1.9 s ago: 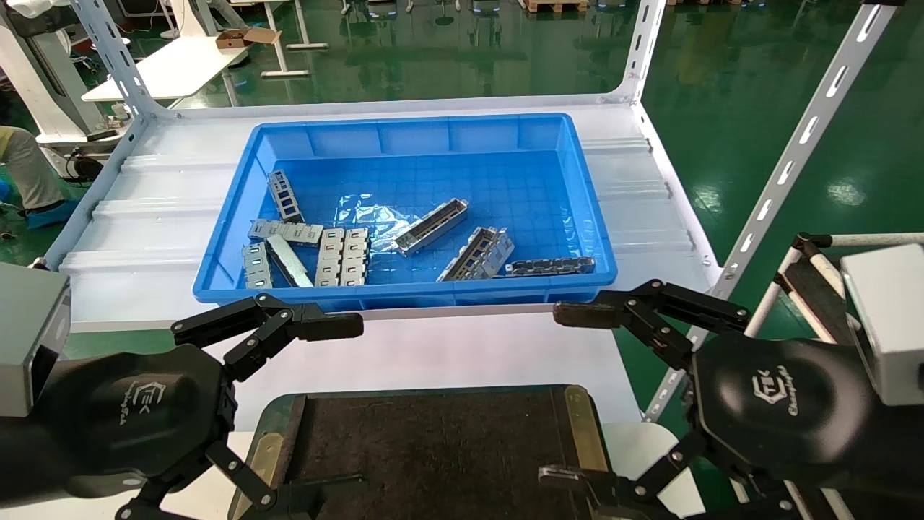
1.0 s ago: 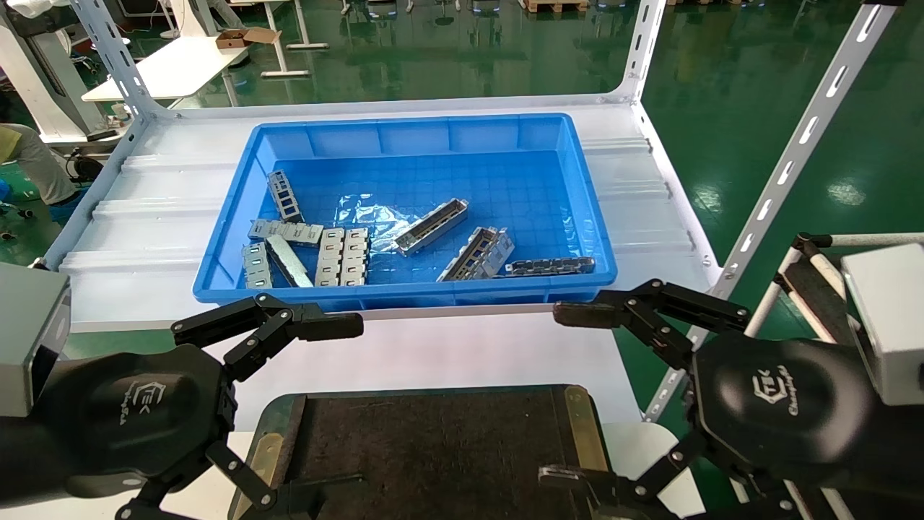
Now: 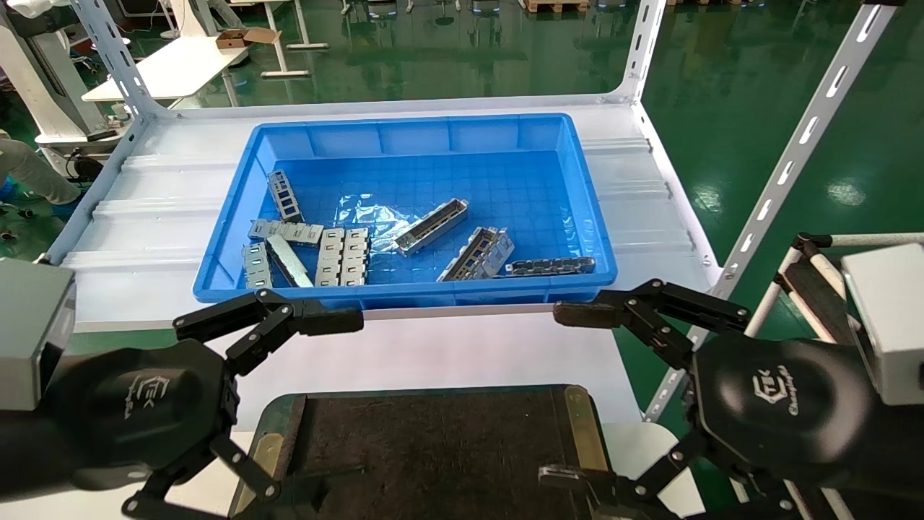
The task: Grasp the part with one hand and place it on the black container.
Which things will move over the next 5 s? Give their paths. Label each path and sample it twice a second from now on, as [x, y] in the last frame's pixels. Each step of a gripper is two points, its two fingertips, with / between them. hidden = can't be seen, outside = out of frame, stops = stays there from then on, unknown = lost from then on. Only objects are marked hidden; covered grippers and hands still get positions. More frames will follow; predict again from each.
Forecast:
perforated metal bracket: [430, 227] [430, 227] [430, 227] [430, 227] [430, 227] [430, 227] [430, 227] [430, 226] [438, 212] [447, 195] [467, 247]
robot's left gripper: [326, 439]/[326, 312] [382, 304]/[359, 222] [425, 203]/[391, 149] [444, 194]/[407, 153] [436, 205]/[398, 171] [429, 217]/[390, 187] [430, 227]/[394, 201] [428, 229]/[405, 213] [428, 214]/[417, 206] [438, 193]/[429, 183] [451, 240]/[444, 227]
robot's right gripper: [573, 465]/[579, 336] [573, 465]/[579, 336] [573, 465]/[579, 336] [573, 465]/[579, 336] [573, 465]/[579, 336] [573, 464]/[578, 336] [568, 456]/[573, 341] [556, 430]/[560, 358] [550, 403]/[552, 380] [550, 394]/[551, 388] [550, 394]/[551, 388]

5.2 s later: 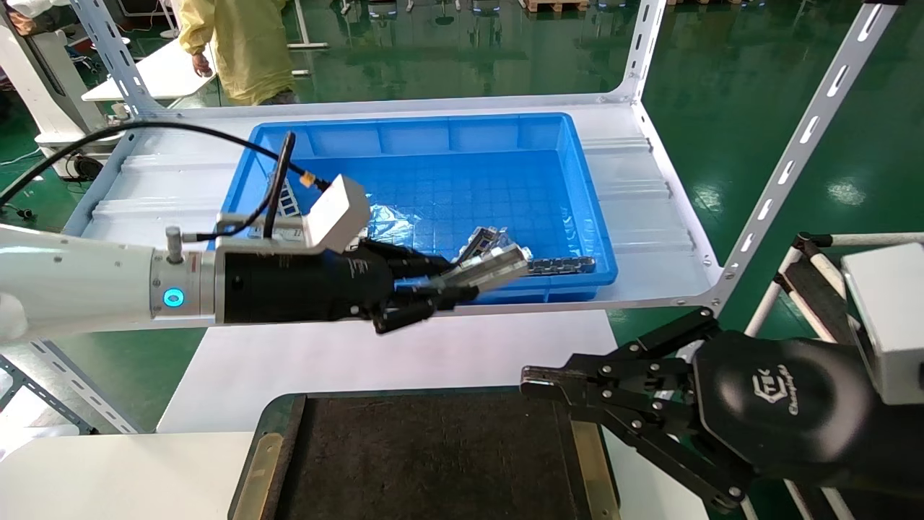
perforated metal bracket: [476, 274] [492, 439] [476, 449] [469, 428] [461, 422] [454, 423] [454, 427] stops
robot's left gripper: [459, 291]/[454, 277] [467, 442]/[461, 428] [458, 461]/[448, 453] [460, 434]/[449, 432] [453, 427]/[443, 427] [446, 429]/[436, 430] [445, 435]/[434, 436] [448, 436]/[433, 438] [441, 415]/[412, 416] [438, 418]/[397, 404] [422, 438]/[381, 409]
robot's right gripper: [550, 394]/[551, 388] [550, 394]/[551, 388] [550, 394]/[551, 388] [550, 394]/[551, 388] [550, 394]/[551, 388] [550, 394]/[551, 388] [550, 394]/[551, 388] [550, 405]/[553, 378] [557, 434]/[562, 355] [569, 458]/[574, 340] [573, 465]/[579, 336]

